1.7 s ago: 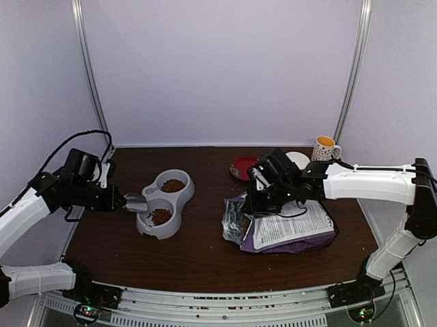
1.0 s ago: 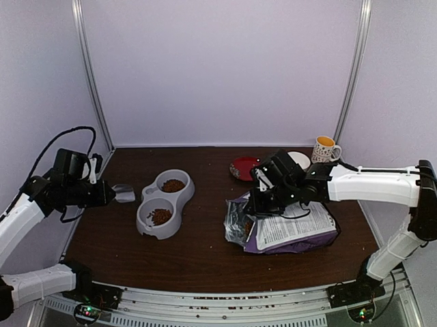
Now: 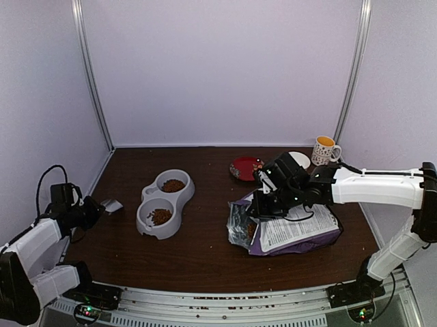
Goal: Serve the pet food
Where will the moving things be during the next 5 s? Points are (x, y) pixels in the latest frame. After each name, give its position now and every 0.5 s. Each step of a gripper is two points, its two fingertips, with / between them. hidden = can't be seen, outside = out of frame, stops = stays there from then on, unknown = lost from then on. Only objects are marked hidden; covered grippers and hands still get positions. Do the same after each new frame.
metal scoop: (107, 208) (108, 207) (110, 209) (113, 212) (115, 215) (107, 212) (109, 212) (112, 213) (109, 213) (107, 212) (110, 213)
purple puppy food bag: (285, 224) (285, 224) (285, 224) (285, 225) (285, 225) (285, 225) (284, 225) (283, 222) (268, 219) (253, 221) (249, 225)
robot's left gripper: (102, 210)/(104, 208) (104, 209)/(105, 207) (102, 226)/(107, 218) (97, 232)/(108, 218) (90, 232)/(104, 214) (83, 224)/(99, 206) (86, 208)/(103, 195) (103, 204)/(119, 195) (110, 196)/(124, 191) (113, 195)/(124, 191) (131, 186)/(140, 187)
robot's right gripper: (249, 213)/(249, 213) (249, 213)/(249, 213) (249, 213)/(249, 213) (249, 213)/(249, 213) (249, 214)/(249, 214) (249, 214)/(249, 214) (248, 215)/(248, 215) (248, 210)/(248, 210) (239, 197)/(239, 197) (237, 190)/(237, 190) (255, 185)/(255, 185)

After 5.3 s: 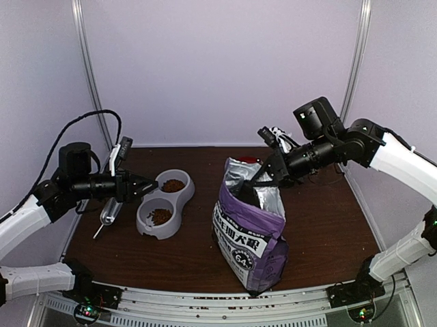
purple puppy food bag: (250, 225) (250, 225) (250, 225) (250, 225) (250, 224) (249, 218) (246, 214) stops
robot's left gripper: (150, 180)/(157, 184) (166, 179)/(174, 185) (159, 173)/(171, 177) (155, 171)/(169, 173) (150, 171)/(164, 174) (143, 168)/(160, 179) (154, 167)/(163, 189) (185, 146)/(185, 166) (216, 148)/(213, 159) (223, 155)/(219, 162) (223, 159)/(223, 159)
robot's right gripper: (252, 183)/(254, 184) (254, 166)/(271, 168) (278, 202)/(293, 191) (270, 228)/(283, 215) (273, 215)/(274, 215) (278, 194)/(278, 193) (269, 196)/(269, 196) (267, 197)/(267, 197) (273, 196)/(273, 196) stops

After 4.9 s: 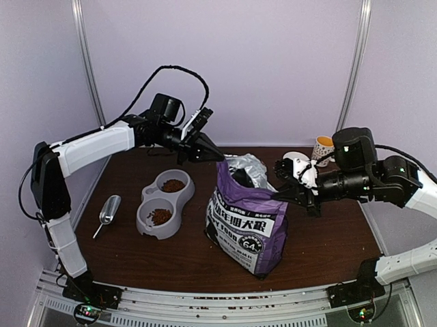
purple puppy food bag: (247, 215) (239, 221) (225, 223) (221, 223) (229, 219) (229, 219) (228, 219) (225, 219) (222, 220) stops
robot's left gripper: (224, 159)/(224, 159) (190, 176)/(190, 176) (167, 185)/(167, 185) (154, 178)/(155, 191) (173, 164)/(172, 185) (189, 173)/(186, 184) (189, 185)/(189, 187) (181, 188)/(181, 188) (180, 188)/(180, 188) (177, 190)/(177, 190) (176, 190)/(176, 191)
robot's right gripper: (272, 195)/(272, 195) (283, 193)/(283, 193) (268, 185)/(268, 185) (272, 188)/(272, 187) (273, 189)/(273, 188) (273, 189)/(273, 188) (272, 188)/(273, 188) (270, 193)/(276, 171) (242, 190)/(248, 160) (201, 204)/(206, 169) (188, 216)/(190, 182)

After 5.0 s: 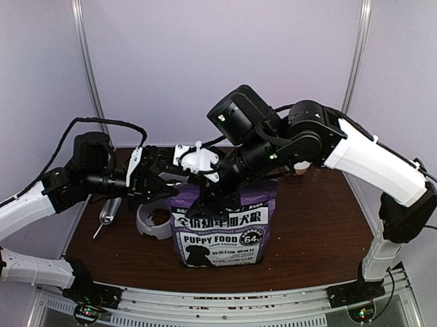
robot's left gripper: (176, 190)/(176, 191) (176, 191)/(176, 192) (175, 191)/(175, 192) (176, 192)/(175, 192) (175, 193)/(175, 193) (174, 195)/(174, 196) (173, 198)/(173, 198) stops
robot's right gripper: (188, 216)/(190, 182) (185, 219)/(187, 190) (187, 214)/(187, 206) (185, 220)/(186, 201) (178, 204)/(180, 182) (183, 198)/(186, 178) (189, 204)/(190, 195) (190, 204)/(191, 195) (197, 201)/(197, 196) (198, 202)/(199, 194) (202, 198)/(203, 198)

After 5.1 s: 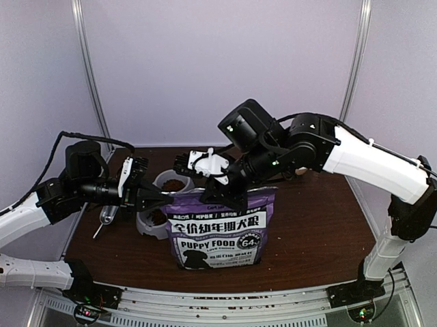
robot's right gripper: (203, 199)/(203, 197) (212, 196)/(212, 196) (223, 196)/(223, 195) (228, 196)/(229, 191) (231, 197)/(232, 191) (236, 195)/(236, 195) (244, 194)/(245, 193) (251, 193)/(252, 191) (257, 194)/(260, 185) (260, 194)/(261, 188) (234, 198)/(240, 175)

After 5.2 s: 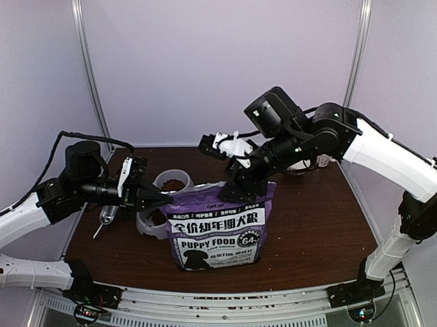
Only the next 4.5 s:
purple puppy food bag: (216, 224) (216, 224) (216, 225) (233, 224) (258, 215) (290, 201) (318, 196) (347, 192) (362, 194) (364, 202)
robot's left gripper: (172, 198)/(172, 199) (172, 198)/(172, 199) (172, 193)/(171, 203) (166, 172)/(167, 210) (142, 167)/(153, 201) (119, 160)/(141, 183) (90, 154)/(117, 170) stops
robot's right gripper: (220, 198)/(225, 173) (204, 197)/(206, 183) (207, 195)/(207, 195) (222, 191)/(222, 191) (252, 186)/(252, 186) (294, 160)/(294, 160) (329, 147)/(330, 146) (364, 150)/(364, 150) (381, 156)/(381, 156) (376, 162)/(381, 161)

